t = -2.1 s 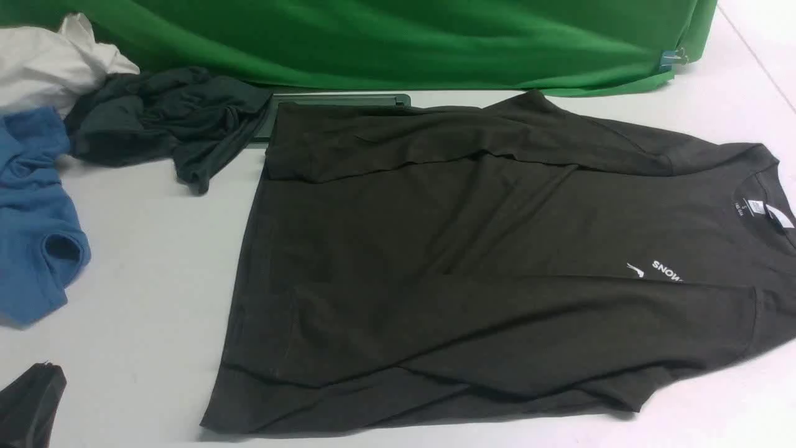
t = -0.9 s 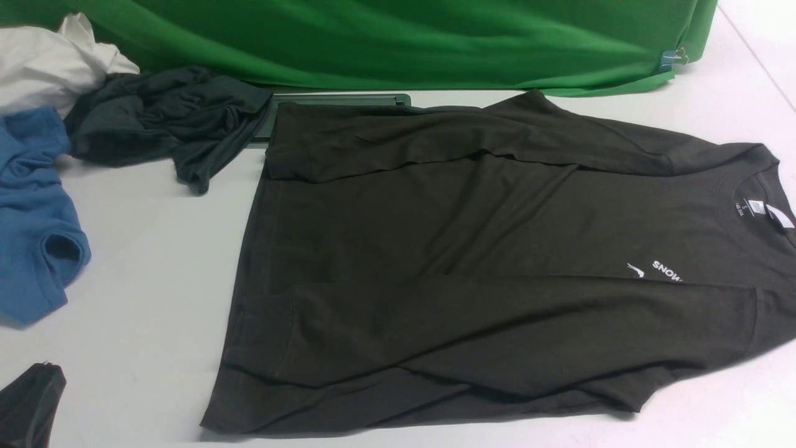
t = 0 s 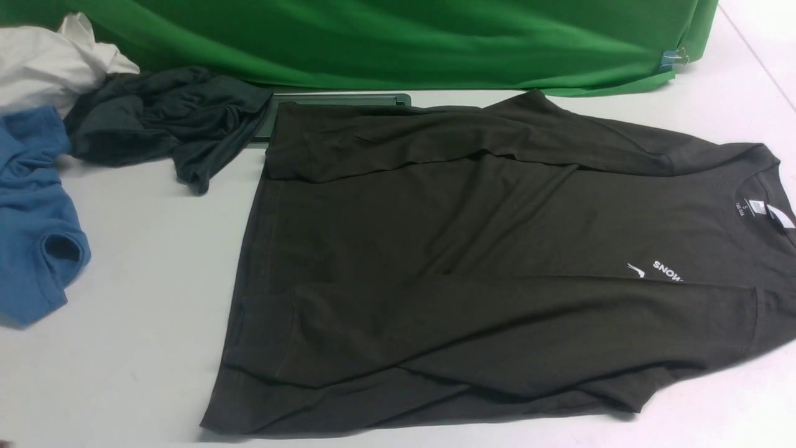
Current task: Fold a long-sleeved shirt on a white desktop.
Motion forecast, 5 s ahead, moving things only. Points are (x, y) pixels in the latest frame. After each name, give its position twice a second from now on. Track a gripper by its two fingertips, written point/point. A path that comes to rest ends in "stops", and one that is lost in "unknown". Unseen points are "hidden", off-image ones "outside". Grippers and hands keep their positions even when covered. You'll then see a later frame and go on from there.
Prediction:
robot's left gripper: outside outside (111, 60)/(114, 60) (251, 198)/(253, 199) (246, 260)/(267, 283) (290, 296)/(304, 336) (298, 300)/(305, 316) (284, 301)/(288, 312) (299, 280)/(301, 310) (307, 304)/(309, 331) (311, 314)/(311, 319)
robot's right gripper: outside outside outside (758, 253)/(785, 250) (736, 265)/(761, 260) stops

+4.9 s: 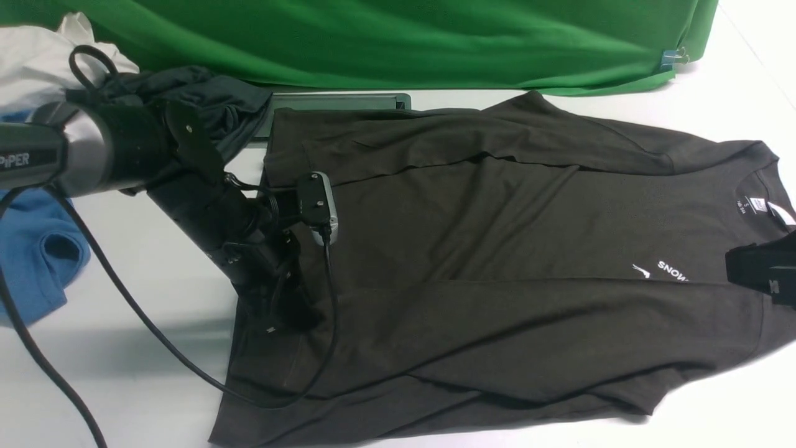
robot's left gripper: (310, 318)/(310, 322) (320, 237)/(321, 241) (318, 209)/(319, 213) (314, 208)/(328, 227) (295, 190)/(344, 201) (237, 153)/(289, 134) (257, 177)/(301, 157) (281, 168)/(303, 156) (283, 169)/(297, 162) (289, 167)/(290, 167) (277, 147)/(279, 147)
robot's right gripper: (734, 266)/(759, 261) (734, 265)/(759, 261) (735, 257)/(761, 252) (735, 256)/(761, 253) (739, 200)/(767, 193) (698, 136)/(726, 122) (669, 140)/(696, 126) (670, 137)/(697, 123) (673, 128)/(700, 114) stops

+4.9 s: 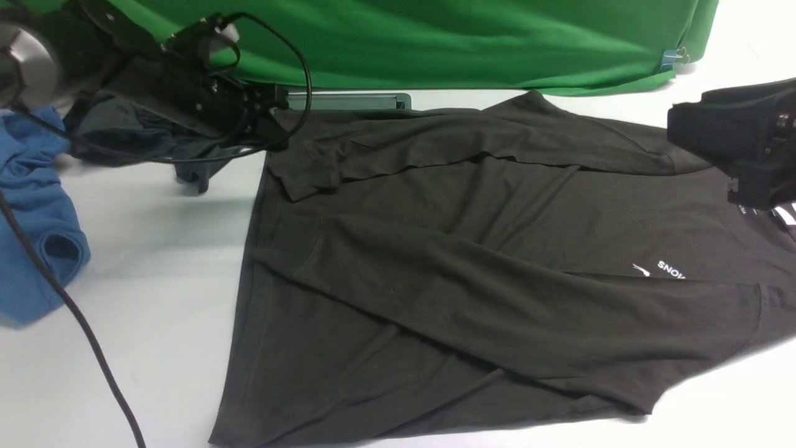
robot's left gripper: (282, 142)/(284, 142) (270, 180)/(286, 174) (277, 189)/(311, 172) (288, 181)/(314, 166) (297, 175)/(303, 171) (292, 159)/(294, 158) (291, 165)/(293, 165) (284, 192)/(286, 192) (274, 251)/(280, 249) (197, 288)/(246, 282) (179, 445)/(239, 425)
robot's right gripper: (674, 123)/(702, 110) (674, 123)/(702, 110) (674, 124)/(702, 111) (675, 123)/(703, 110) (678, 123)/(706, 109) (678, 123)/(706, 109) (678, 123)/(706, 109) (678, 123)/(706, 109) (678, 123)/(706, 109) (678, 124)/(706, 110) (646, 150)/(673, 137)

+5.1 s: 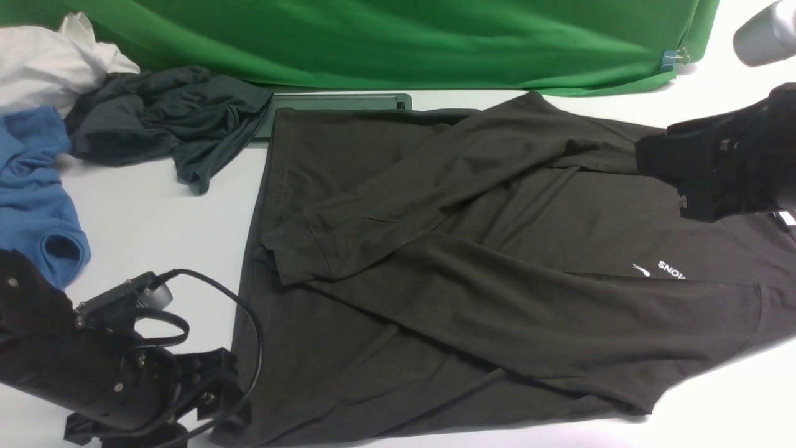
black long-sleeved shirt: (490, 269) (490, 269) (490, 269) (490, 269) (492, 270) (492, 265) (490, 287) (496, 263) (503, 240) (510, 217) (510, 217)
robot's left gripper: (185, 439)/(243, 416) (227, 423)/(264, 410) (244, 416)/(246, 416) (245, 418)/(248, 417) (248, 416)/(250, 415) (228, 389)/(231, 388) (176, 392)/(179, 392) (170, 251)/(173, 251) (204, 101)/(206, 101) (256, 98)/(284, 95) (197, 136)/(251, 132)
robot's right gripper: (642, 153)/(669, 141) (630, 179)/(655, 166) (656, 368)/(667, 332) (644, 431)/(648, 381) (627, 420)/(630, 396) (642, 394)/(643, 390) (680, 422)/(681, 418) (650, 279)/(651, 276) (618, 144)/(619, 141) (576, 156)/(595, 130) (708, 184)/(753, 163)

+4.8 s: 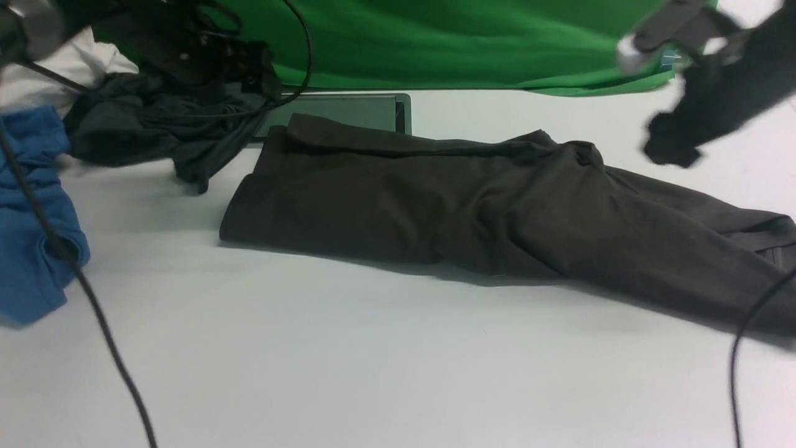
black long-sleeved shirt: (510, 217) (510, 217) (510, 217) (473, 232) (438, 240) (483, 209) (560, 246) (560, 246) (560, 246) (560, 247) (566, 242)
robot's left gripper: (225, 94)/(278, 94) (194, 215)/(248, 202) (246, 223)/(287, 201) (232, 254)/(237, 252) (163, 222)/(167, 221) (383, 38)/(387, 38) (636, 263)/(656, 274) (407, 107)/(463, 130) (376, 241)/(428, 236) (350, 228)/(401, 221) (353, 227)/(403, 219)
robot's right gripper: (650, 154)/(690, 119) (651, 229)/(690, 214) (619, 228)/(656, 210) (653, 160)/(696, 139) (699, 111)/(728, 98) (706, 85)/(711, 83) (694, 85)/(705, 79) (667, 81)/(693, 64) (496, 208)/(535, 176) (474, 265)/(492, 238) (556, 182)/(558, 179)

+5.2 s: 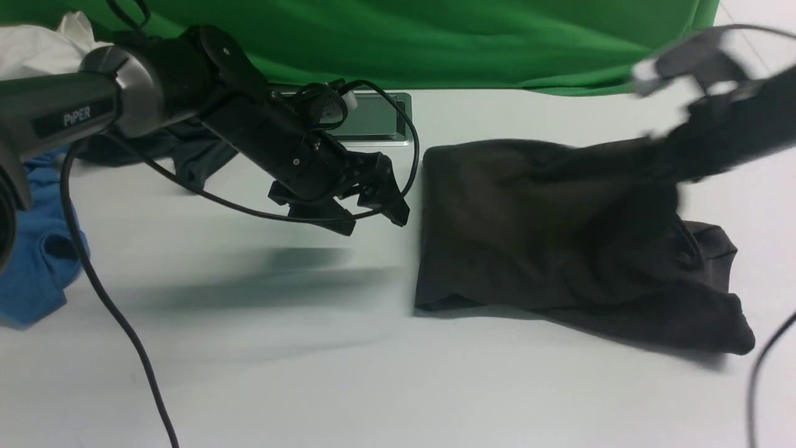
black long-sleeved shirt: (570, 239) (619, 239) (619, 240) (603, 238) (482, 235) (419, 241) stops
robot's left gripper: (354, 226)/(404, 219) (368, 220)/(417, 210) (460, 238)/(511, 238) (481, 249)/(496, 247) (344, 232)/(351, 231) (281, 269)/(298, 268) (243, 268)/(304, 263) (151, 269)/(231, 268) (100, 343)/(106, 347) (56, 333)/(58, 335) (51, 320)/(54, 321)
robot's right gripper: (657, 167)/(660, 165) (706, 150)/(736, 139) (654, 176)/(675, 169) (671, 182)/(673, 182) (721, 90)/(728, 88) (699, 94)/(710, 91) outside outside outside stops

